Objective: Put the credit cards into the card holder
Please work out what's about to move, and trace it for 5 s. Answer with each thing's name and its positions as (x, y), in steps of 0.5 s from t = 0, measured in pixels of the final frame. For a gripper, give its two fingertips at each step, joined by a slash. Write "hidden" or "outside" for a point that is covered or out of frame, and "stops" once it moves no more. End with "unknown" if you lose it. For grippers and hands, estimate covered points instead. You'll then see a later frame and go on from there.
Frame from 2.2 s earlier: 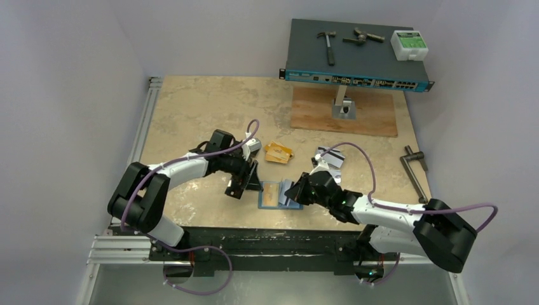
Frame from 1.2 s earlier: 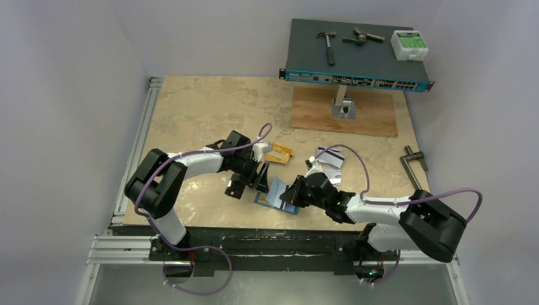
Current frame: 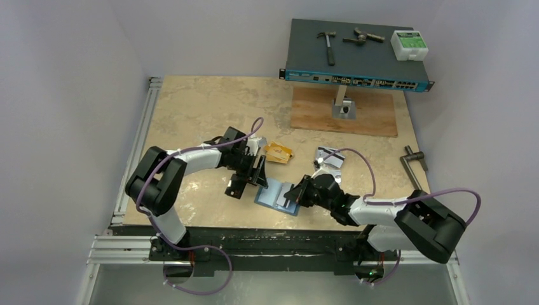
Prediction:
silver card with black stripe: (285, 197) (283, 199) (280, 200) (280, 200) (281, 199) (284, 198) (286, 195) (284, 194) (285, 188) (286, 186) (280, 198)
robot's left gripper: (257, 184)/(267, 187) (263, 183)/(273, 185) (264, 182)/(272, 183) (269, 184)/(276, 184) (266, 190)/(271, 192) (266, 193)/(268, 193) (268, 192)/(271, 191) (268, 192)/(271, 191) (266, 192)/(269, 190) (271, 185)/(274, 182) (269, 182)/(272, 180)
robot's right gripper: (284, 194)/(285, 195) (282, 197)/(283, 197) (281, 197)/(282, 197) (281, 197)/(281, 197) (281, 197)/(281, 197) (288, 195)/(288, 195) (286, 193)/(287, 193) (284, 189)/(284, 189) (282, 190)/(283, 191) (286, 177)/(287, 177) (279, 198)/(280, 198)

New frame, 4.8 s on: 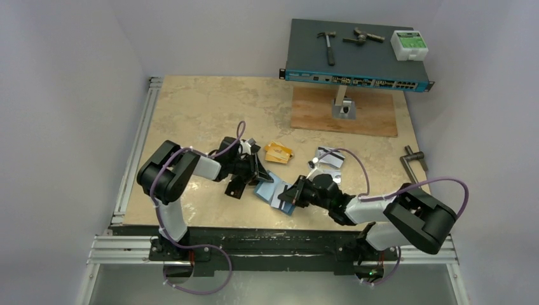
robot's right gripper: (279, 195)/(279, 196) (280, 206)/(281, 206) (285, 201)/(286, 201) (288, 199)/(289, 199) (287, 191)/(288, 192) (281, 189)/(282, 189) (284, 192)/(284, 192) (283, 191)/(284, 192) (282, 192)/(282, 192) (277, 191)/(278, 192) (277, 190)/(284, 194)

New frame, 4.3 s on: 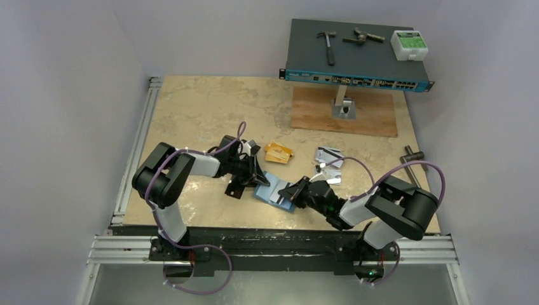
robot's left gripper: (267, 186)/(269, 184) (267, 186)/(269, 184) (267, 186)/(270, 185) (264, 186)/(269, 184) (254, 187)/(258, 186) stops
robot's right gripper: (279, 191)/(279, 192) (275, 189)/(281, 193) (282, 193)/(287, 197) (285, 196)/(286, 197) (285, 196)/(286, 196) (288, 194)/(288, 195) (290, 193)/(290, 194) (288, 189)/(289, 190) (287, 191)/(288, 191) (286, 192)/(286, 192) (284, 195)/(285, 195)

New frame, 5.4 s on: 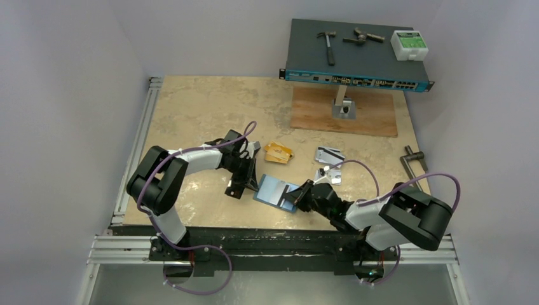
silver card with black stripe: (280, 194) (277, 192) (271, 190) (269, 189) (269, 189) (269, 188) (269, 186) stops
robot's right gripper: (283, 195)/(284, 196) (279, 194)/(280, 194) (273, 190)/(274, 191) (267, 187)/(276, 191) (265, 188)/(278, 193) (262, 187)/(276, 191) (271, 187)/(289, 191) (284, 192)/(302, 192) (294, 190)/(300, 190) (302, 192)/(307, 192) (306, 194)/(308, 194)

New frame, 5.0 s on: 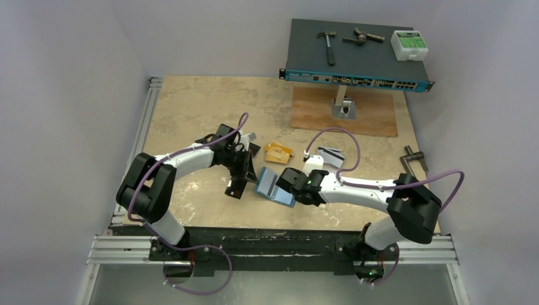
robot's left gripper: (257, 181)/(258, 181) (259, 182)/(259, 182) (276, 183)/(276, 183) (278, 189)/(278, 189) (252, 145)/(253, 145) (255, 184)/(255, 184) (266, 188)/(267, 188) (270, 193)/(271, 194) stops
robot's right gripper: (306, 194)/(308, 194) (307, 197)/(308, 197) (300, 195)/(302, 195) (298, 197)/(300, 198) (298, 197)/(299, 197) (298, 197)/(299, 198) (297, 199)/(299, 199) (294, 199)/(296, 200) (295, 197)/(298, 199) (301, 196)/(304, 197) (293, 190)/(302, 195)

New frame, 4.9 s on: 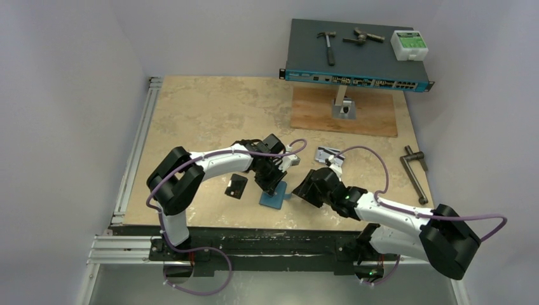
robot's left gripper: (272, 194)/(273, 195) (272, 194)/(273, 195) (272, 194)/(273, 195) (272, 193)/(273, 195) (269, 182)/(270, 183) (247, 140)/(250, 143) (248, 160)/(255, 180) (261, 172)/(250, 197) (271, 183)/(262, 197) (272, 183)/(269, 190) (275, 185)/(272, 193)
robot's right gripper: (294, 191)/(303, 196) (290, 189)/(300, 194) (288, 187)/(296, 191) (289, 189)/(292, 190) (292, 192)/(296, 193) (294, 194)/(296, 194) (294, 193)/(295, 194) (294, 193)/(295, 193) (294, 192)/(295, 193) (291, 191)/(292, 191) (290, 191)/(291, 191)

